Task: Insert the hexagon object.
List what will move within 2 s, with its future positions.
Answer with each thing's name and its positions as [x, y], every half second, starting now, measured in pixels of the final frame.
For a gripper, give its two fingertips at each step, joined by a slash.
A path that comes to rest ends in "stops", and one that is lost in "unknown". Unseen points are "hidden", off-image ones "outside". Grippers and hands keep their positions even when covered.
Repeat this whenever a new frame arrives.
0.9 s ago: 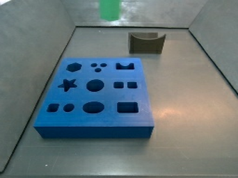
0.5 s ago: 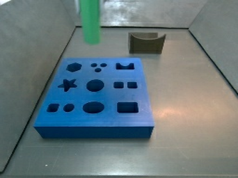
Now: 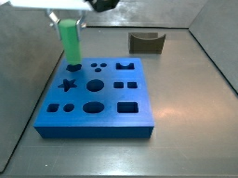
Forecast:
green hexagonal peg: [71, 42] [64, 48] [70, 53] [73, 59] [73, 64]
robot gripper: [61, 40]/[79, 41] [53, 46]/[71, 46] [60, 51]/[78, 52] [63, 57]/[80, 58] [64, 62]/[80, 62]

